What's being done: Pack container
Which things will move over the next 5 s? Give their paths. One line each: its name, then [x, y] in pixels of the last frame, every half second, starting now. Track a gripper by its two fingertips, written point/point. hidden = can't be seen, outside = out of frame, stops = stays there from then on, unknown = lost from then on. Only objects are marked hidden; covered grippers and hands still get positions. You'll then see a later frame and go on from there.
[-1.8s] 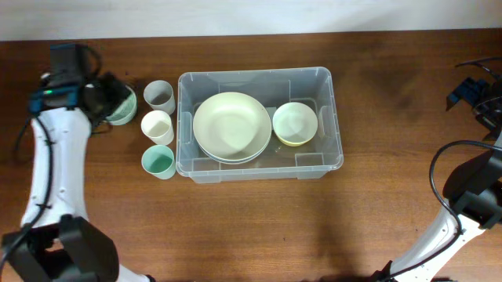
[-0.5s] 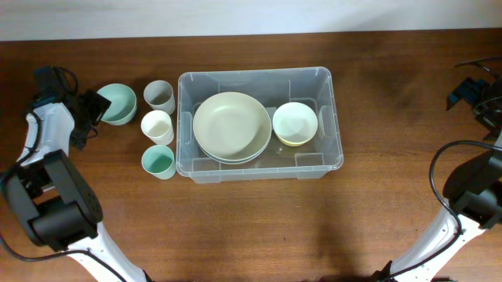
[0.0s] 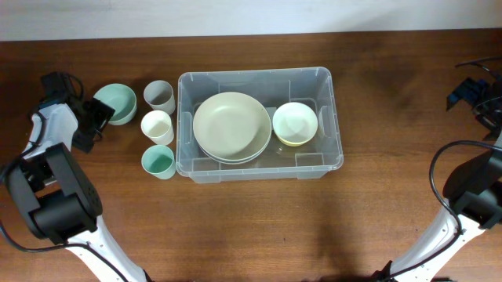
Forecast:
mint green bowl: [115, 104] [110, 110] [104, 115] [91, 112] [78, 55] [241, 53] [307, 99] [300, 118] [298, 120] [296, 122] [295, 123]
robot's left gripper: [94, 141]/[110, 117] [101, 134]/[105, 128] [99, 132]/[99, 132] [82, 129]/[82, 129] [73, 70]/[73, 70] [226, 60]/[226, 60] [282, 96]/[282, 96] [279, 112]/[279, 112] [279, 112]/[279, 112] [271, 111]/[286, 114] [234, 79]/[273, 82]

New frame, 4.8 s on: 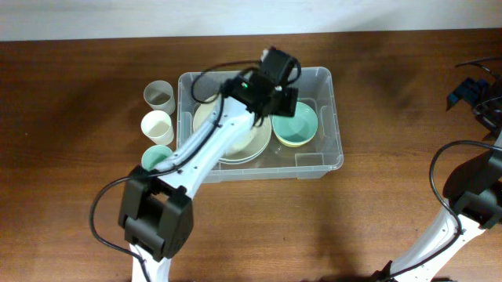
robot's left gripper: [259, 93]/[290, 98] [159, 86]/[203, 81] [93, 124]/[134, 103] [117, 139]/[154, 120] [125, 140]/[158, 123] [130, 138]/[158, 125] [138, 140]/[161, 128] [142, 138]/[158, 130] [141, 137]/[153, 131] [144, 130]/[147, 129] [143, 128]/[143, 128]

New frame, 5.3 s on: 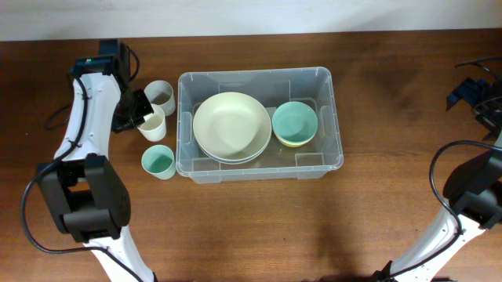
cream cup: [151, 122] [132, 99] [165, 76] [210, 98] [222, 119] [208, 127] [210, 145] [212, 152] [209, 148] [204, 155] [206, 148]
robot's left gripper: [138, 125]/[138, 125] [120, 110]/[120, 110] [131, 78]/[131, 78] [212, 104]/[212, 104] [210, 120]/[210, 120] [192, 128]/[192, 128] [196, 148]/[196, 148] [198, 148]/[198, 148] [192, 148]/[192, 148] [189, 155]/[189, 155] [192, 145]/[192, 145]

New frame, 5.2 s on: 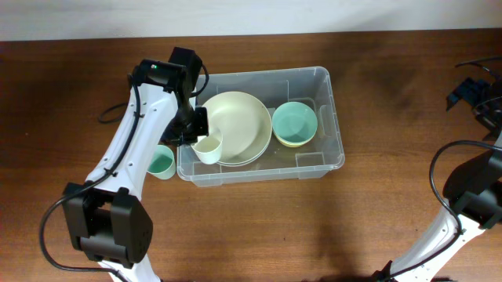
mint green bowl: [295, 123] [295, 123] [295, 123] [295, 123] [295, 123] [295, 123] [295, 119] [294, 115] [294, 108] stops
cream cup: [207, 146] [243, 139] [279, 131] [296, 133] [295, 140] [292, 145] [290, 145] stops
nested white and yellow bowls: [295, 125] [295, 125] [295, 125] [295, 125] [295, 125] [295, 125] [295, 121] [294, 117] [294, 111] stops
robot's left gripper: [193, 143]/[193, 143] [211, 118]/[211, 118] [262, 117]/[262, 117] [284, 125]/[284, 125] [283, 131]/[283, 131] [280, 137]/[280, 137] [278, 143]/[278, 143] [275, 135]/[275, 135] [278, 129]/[278, 129] [274, 134]/[278, 136] [277, 126]/[285, 130]

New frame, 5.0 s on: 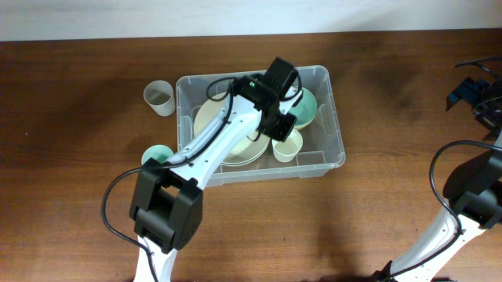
grey cup: [160, 97] [160, 97] [160, 97] [160, 97] [160, 97] [160, 97] [161, 98] [163, 100] [160, 94] [145, 60] [221, 56]
robot's left gripper: [277, 126]/[285, 130] [242, 86]/[272, 98] [105, 86]/[147, 71] [109, 83]/[146, 68] [127, 99]/[161, 86] [138, 105]/[168, 94] [141, 107]/[167, 97] [152, 109]/[161, 106] [154, 107]/[154, 106] [118, 61]/[118, 61] [208, 50]/[209, 50]

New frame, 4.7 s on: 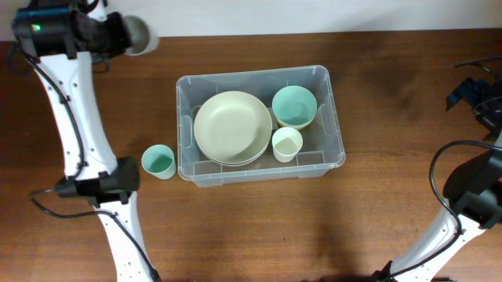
grey cup: [137, 35] [276, 70] [299, 126] [292, 131] [288, 137] [289, 140] stops
robot's left gripper: [129, 42]/[129, 41] [264, 69]/[265, 69] [286, 120]/[287, 120] [278, 122]/[279, 122] [275, 128]/[275, 129] [268, 122]/[290, 132] [233, 91]/[271, 103] [128, 81]/[177, 72] [97, 150]/[139, 127] [117, 172]/[155, 149] [127, 174]/[163, 152]

